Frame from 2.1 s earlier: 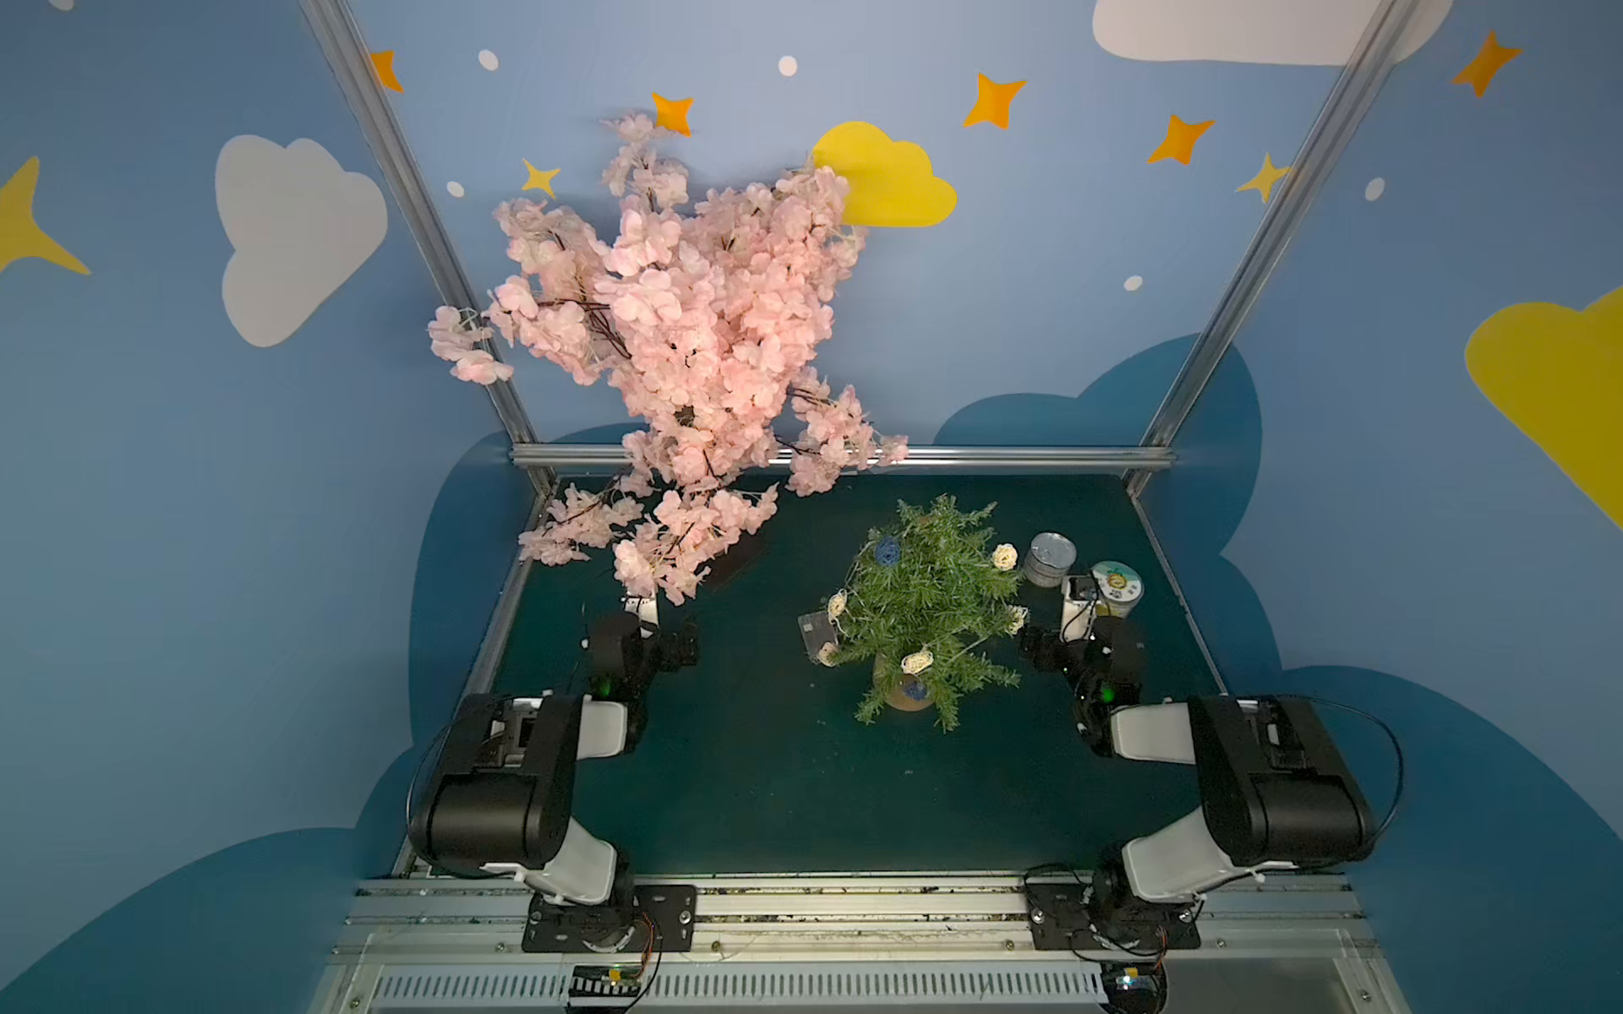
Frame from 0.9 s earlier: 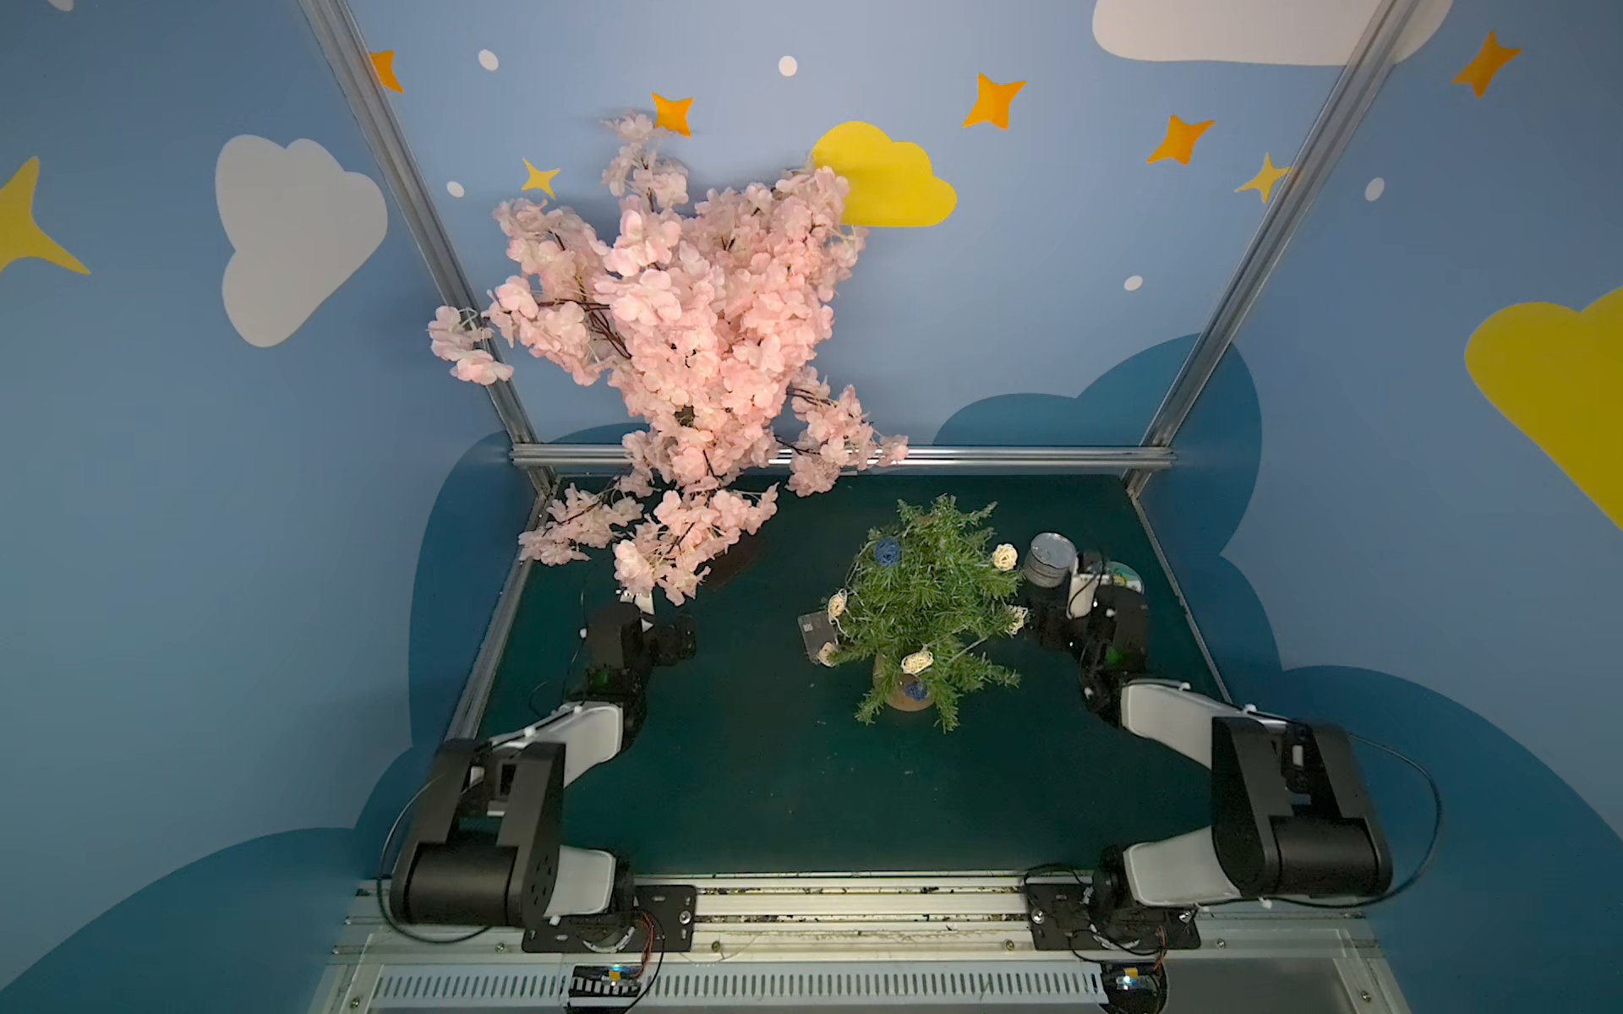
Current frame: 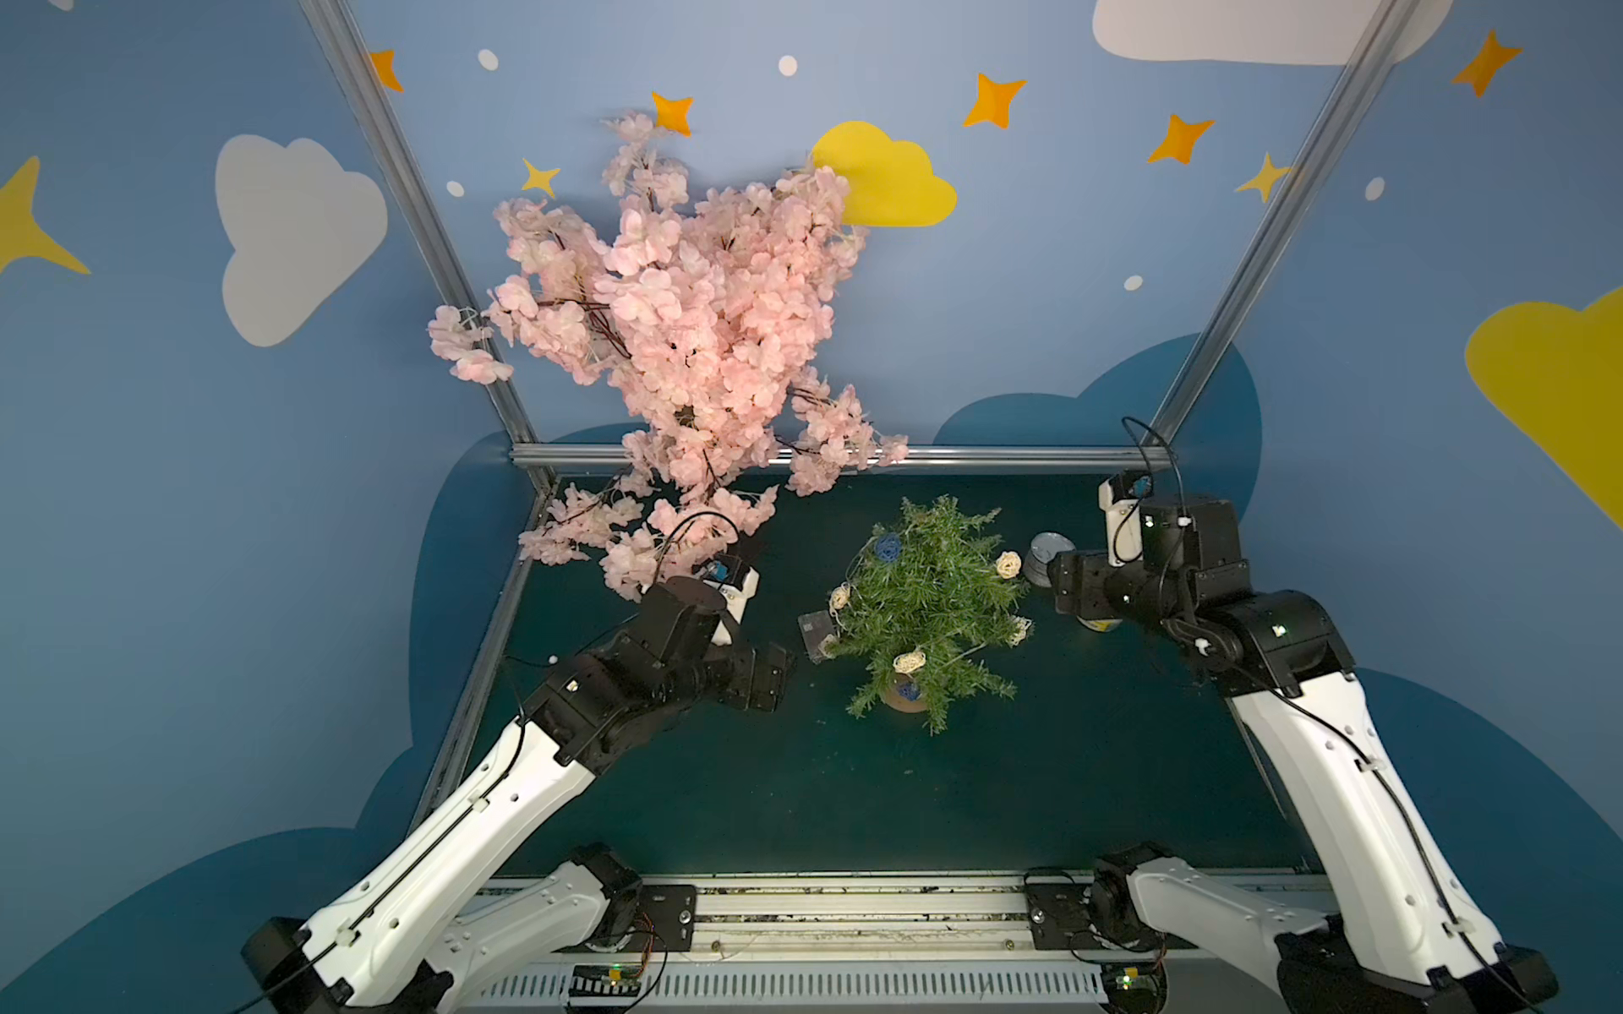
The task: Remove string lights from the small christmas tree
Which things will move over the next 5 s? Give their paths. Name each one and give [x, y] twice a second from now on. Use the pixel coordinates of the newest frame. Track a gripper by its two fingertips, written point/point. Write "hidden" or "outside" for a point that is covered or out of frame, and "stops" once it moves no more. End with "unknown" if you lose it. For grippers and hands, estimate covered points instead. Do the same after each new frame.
left gripper: [789, 659]/[781, 697] [871, 608]/[855, 648] [913, 565]/[895, 603] [909, 554]/[893, 589] [905, 542]/[890, 575] [909, 547]/[902, 559] [913, 532]/[908, 540] [916, 505]/[912, 512] [923, 461]/[921, 469] [954, 482]/[952, 489] [987, 492]/[984, 499]
right gripper: [1047, 563]/[1050, 601] [1019, 578]/[1022, 618] [991, 586]/[997, 624] [988, 588]/[993, 626] [984, 591]/[989, 629] [981, 591]/[986, 629] [979, 593]/[984, 629] [980, 595]/[985, 631] [984, 601]/[989, 636] [996, 616]/[1001, 649] [1002, 625]/[1007, 658]

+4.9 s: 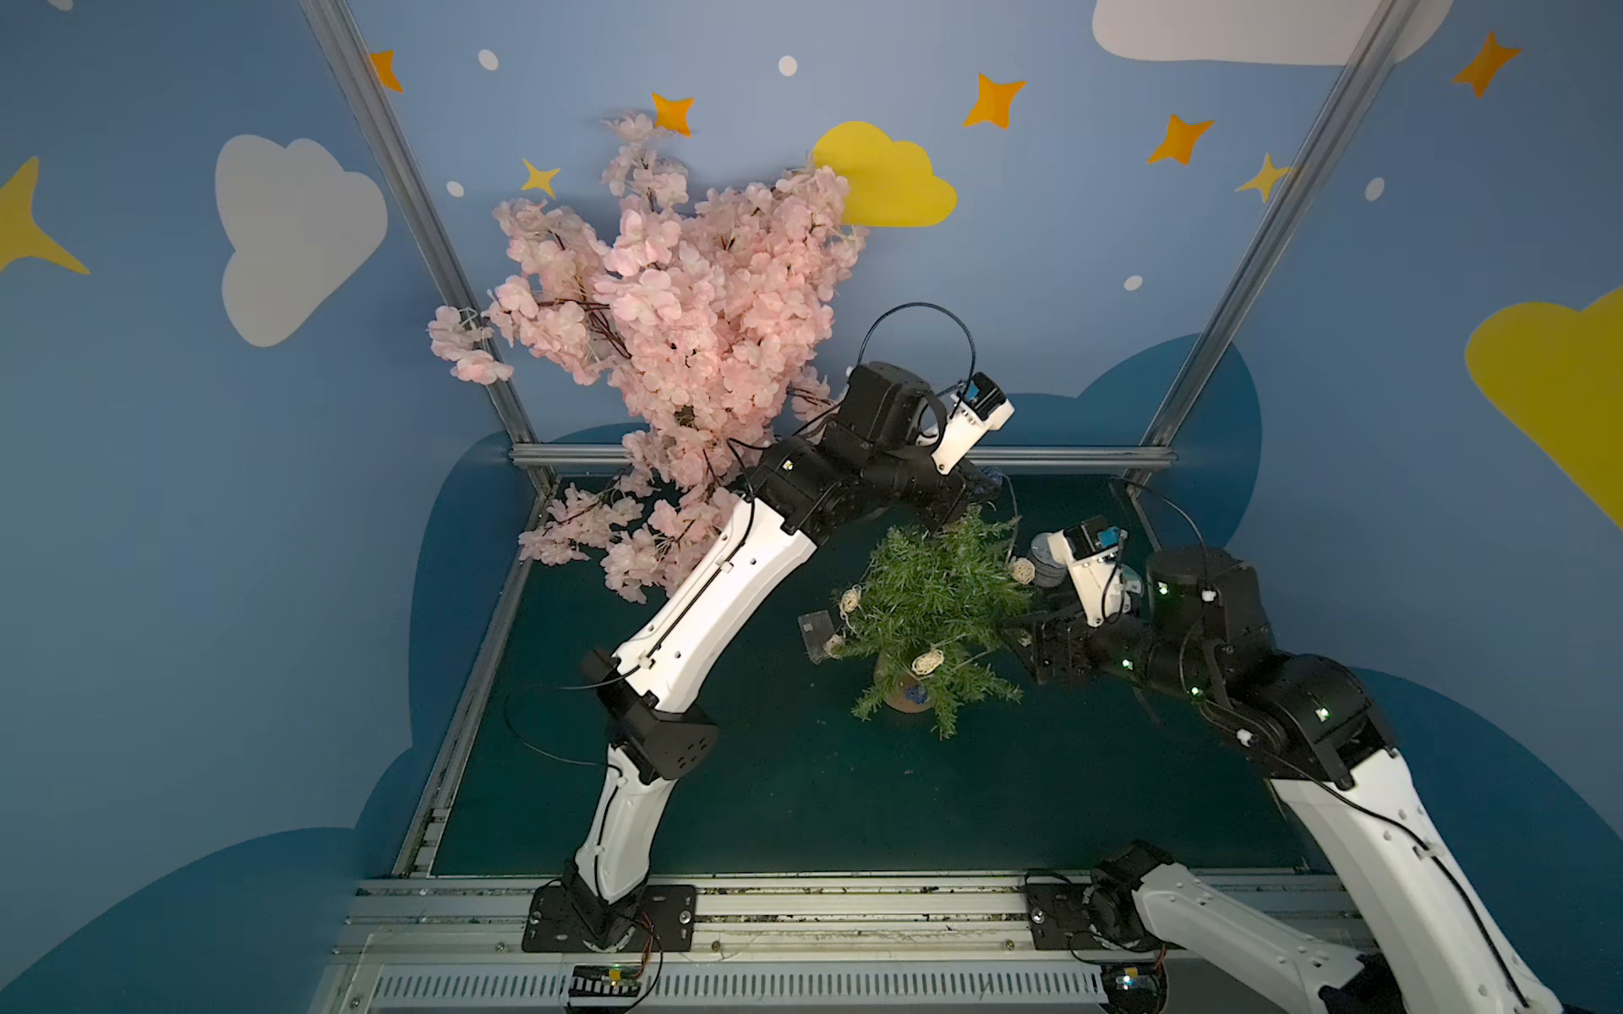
string lights with rattan balls: [933, 603] [931, 603] [933, 599] [933, 598] [936, 596] [936, 601] [940, 605] [945, 610] [956, 619] [975, 629] [989, 637]
left gripper: [986, 492]/[984, 499] [989, 492]/[986, 499] [993, 494]/[991, 502] [994, 494]/[991, 502] [994, 497]/[991, 504] [994, 502]/[986, 517] [974, 515]/[946, 560] [931, 528]/[899, 573] [900, 578]/[870, 625] [915, 624]/[886, 670] [931, 662]/[903, 707]
right gripper: [1002, 626]/[1007, 659] [1002, 619]/[1007, 654] [995, 574]/[1000, 610] [1002, 510]/[1004, 542] [1009, 492]/[1004, 522] [1017, 497]/[1014, 510] [1027, 506]/[1024, 514] [1038, 519]/[1035, 527] [1055, 536]/[1052, 544] [1065, 557]/[1063, 565] [1070, 575]/[1068, 586]

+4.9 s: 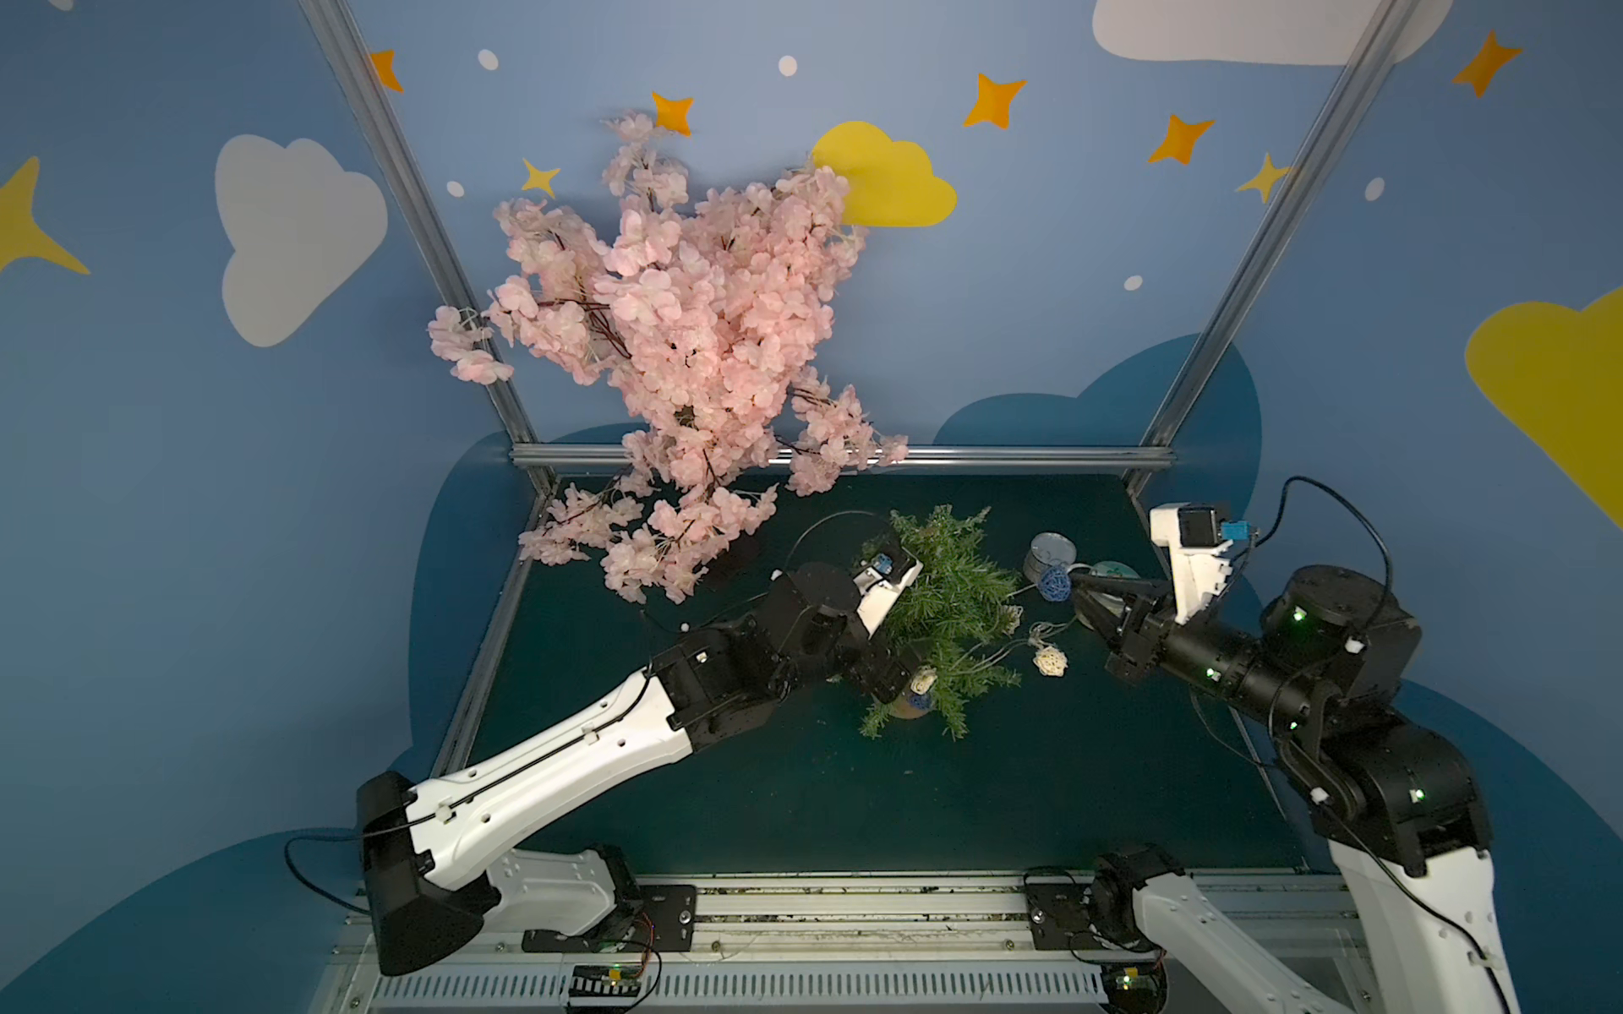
string lights with rattan balls: [989, 636] [984, 641] [959, 649] [943, 639] [923, 641] [882, 651] [848, 638] [810, 615] [795, 592] [802, 556] [814, 535]
left gripper: [926, 651]/[898, 697] [950, 690]/[922, 737] [969, 682]/[943, 733] [951, 654]/[926, 710] [913, 664]/[905, 684] [832, 629]/[832, 639] [799, 594]/[801, 604] [763, 545]/[766, 555] [758, 506]/[760, 516] [777, 439]/[779, 449] [799, 413]/[802, 423]
right gripper: [1073, 575]/[1070, 586] [1052, 577]/[1049, 589] [997, 583]/[997, 596] [986, 570]/[986, 583] [974, 578]/[976, 598] [974, 601]/[976, 636] [962, 608]/[964, 641] [949, 618]/[953, 649] [930, 625]/[935, 654] [911, 521]/[898, 571] [898, 460]/[878, 503]

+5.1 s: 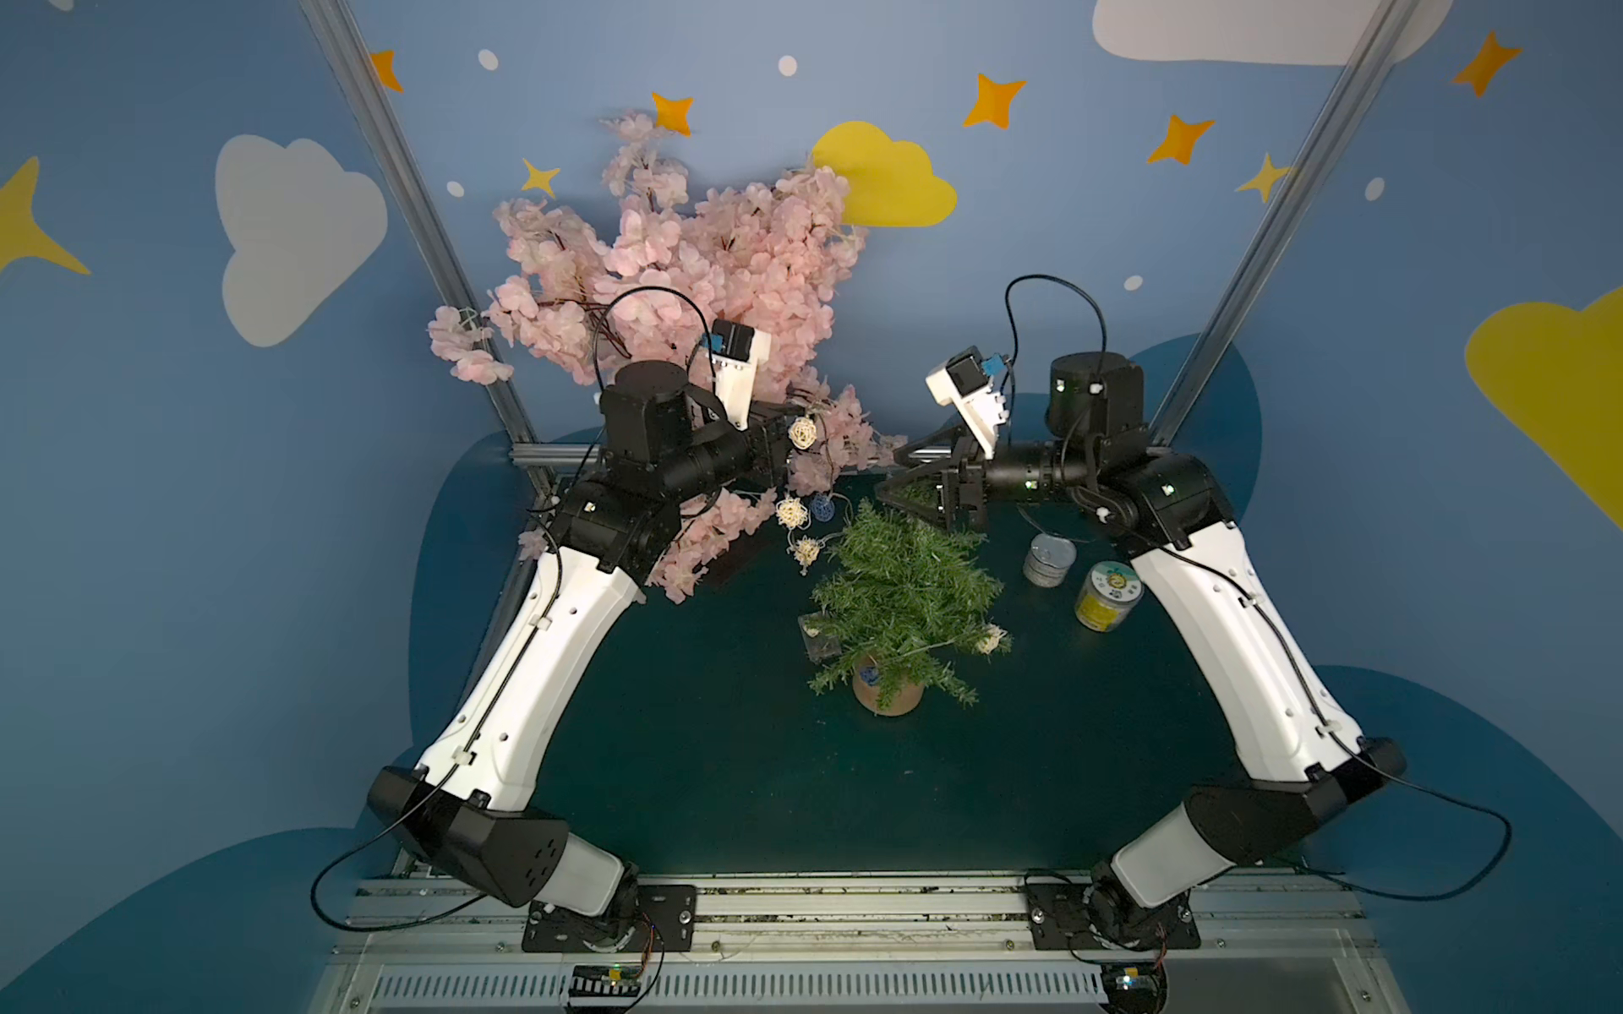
string lights with rattan balls: [817, 532] [824, 521] [837, 507] [853, 490] [863, 479] [877, 475] [886, 471] [896, 467] [903, 471] [938, 456] [989, 474]
left gripper: [804, 411]/[806, 421] [820, 395]/[821, 403] [849, 374]/[849, 382] [888, 353]/[888, 361] [909, 342]/[909, 350] [919, 346]/[919, 353] [928, 340]/[928, 347] [942, 342]/[942, 351] [951, 357]/[948, 380] [913, 357]/[895, 388] [855, 441]/[840, 476]
right gripper: [895, 451]/[875, 492] [924, 420]/[907, 454] [923, 408]/[912, 436] [890, 420]/[886, 445] [878, 423]/[868, 448] [911, 411]/[897, 447] [895, 406]/[884, 435] [882, 392]/[877, 412] [898, 406]/[895, 418] [969, 388]/[966, 406] [1009, 395]/[1007, 406]

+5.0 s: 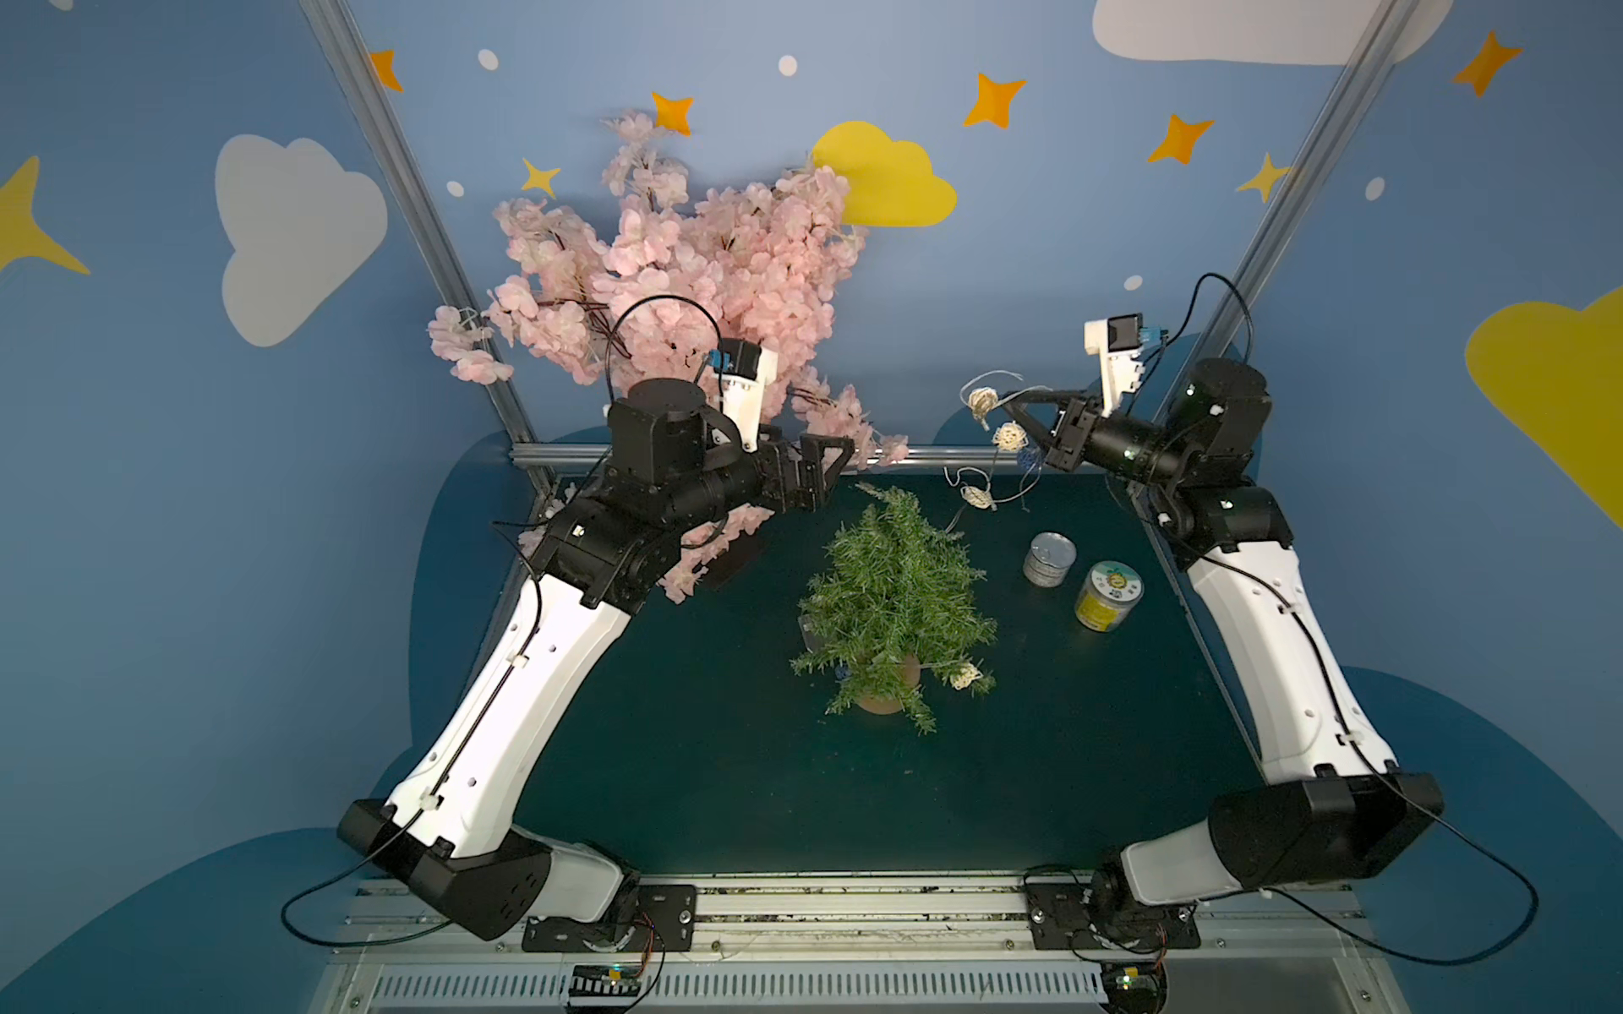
string lights with rattan balls: [989, 474] [1055, 499] [1080, 522] [1096, 527] [1129, 542] [1188, 557] stops
left gripper: [855, 441]/[839, 477] [870, 560]/[847, 606] [905, 613]/[880, 664] [913, 626]/[888, 679] [911, 624]/[888, 675] [913, 624]/[890, 672] [970, 649]/[944, 694] [1042, 671]/[1017, 708] [1112, 691]/[1094, 715] [1141, 709]/[1134, 720] [1136, 680]/[1132, 687]
right gripper: [1009, 395]/[1007, 406] [1088, 431]/[1085, 441] [1134, 459]/[1131, 469] [1156, 464]/[1154, 474] [1206, 485]/[1204, 495] [1266, 482]/[1264, 492] [1270, 475]/[1266, 485] stops

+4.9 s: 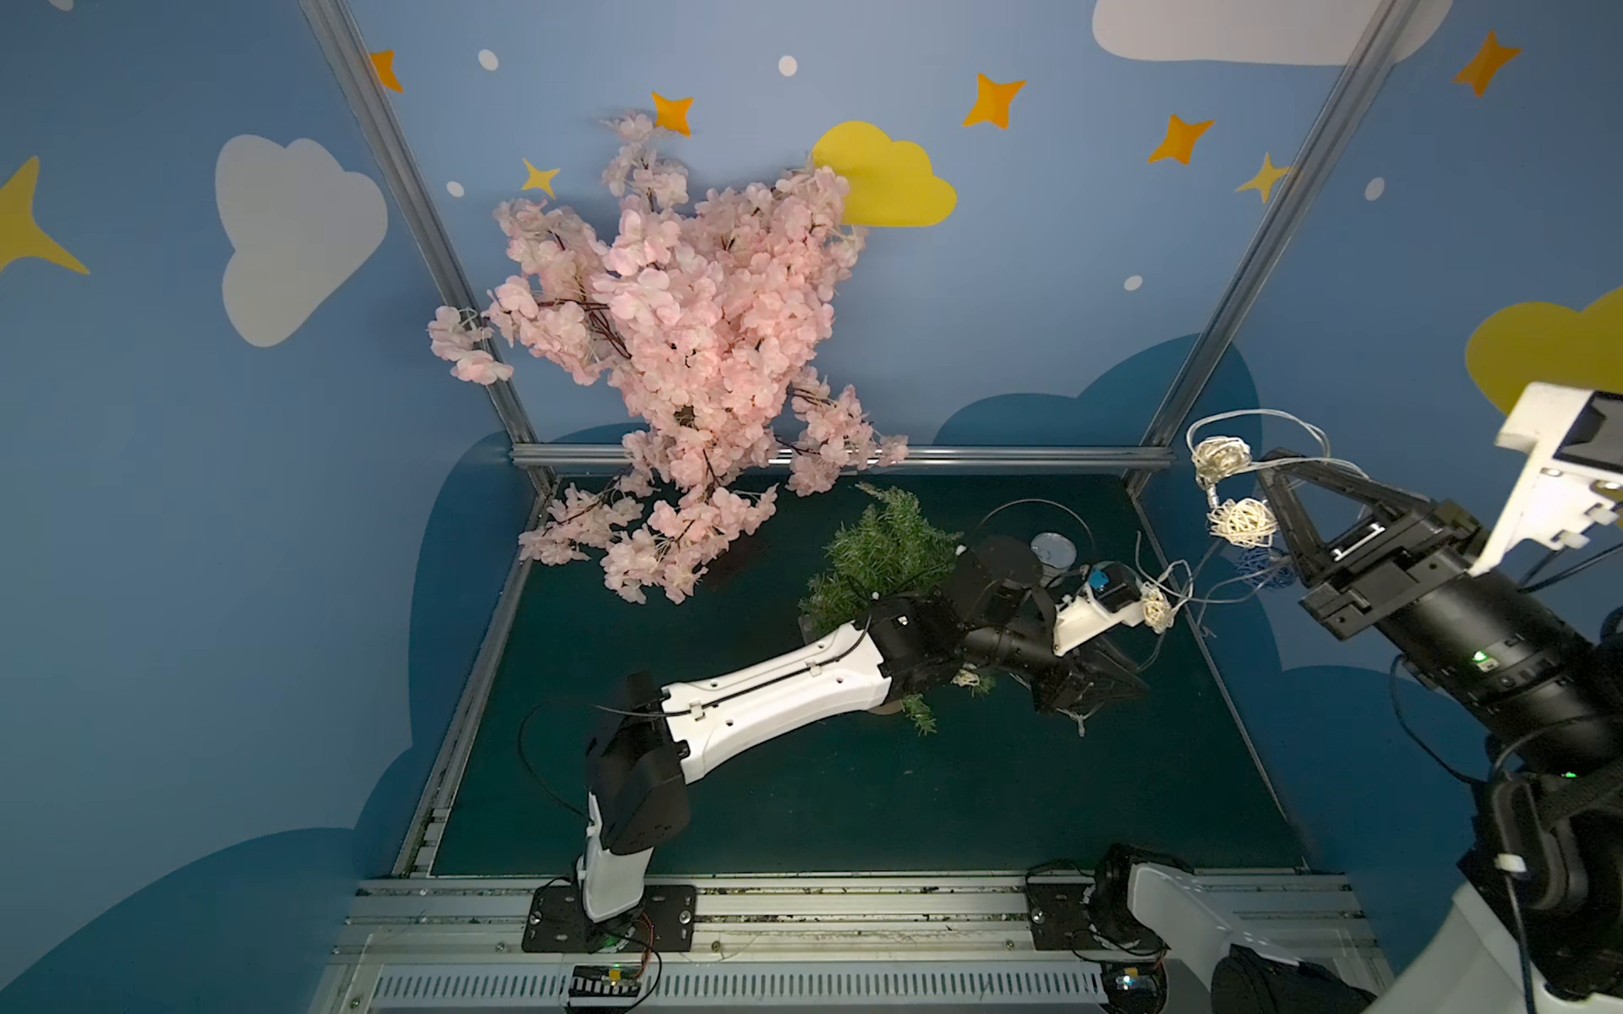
string lights with rattan balls: [1192, 563] [1176, 569] [1159, 584] [1127, 612] [1094, 632] [1027, 646] [915, 678] [804, 711] [759, 673] [756, 653] [753, 634]
left gripper: [1149, 684]/[1144, 692] [1088, 661]/[1086, 669] [1036, 648]/[1034, 656] [988, 653]/[987, 661] [965, 658]/[965, 665] [964, 654]/[964, 662] [869, 618]/[872, 626] [775, 583]/[779, 590] [720, 528]/[727, 536] [725, 504]/[731, 514] [702, 482]/[710, 520]
right gripper: [1265, 461]/[1260, 472] [1259, 479]/[1254, 489] [1236, 506]/[1232, 516] [1188, 540]/[1185, 550] [1140, 563]/[1138, 573] [1038, 579]/[1035, 592] [968, 606]/[965, 623] [899, 633]/[894, 653] [829, 651]/[823, 671] [807, 654]/[800, 674] [811, 651]/[804, 672]

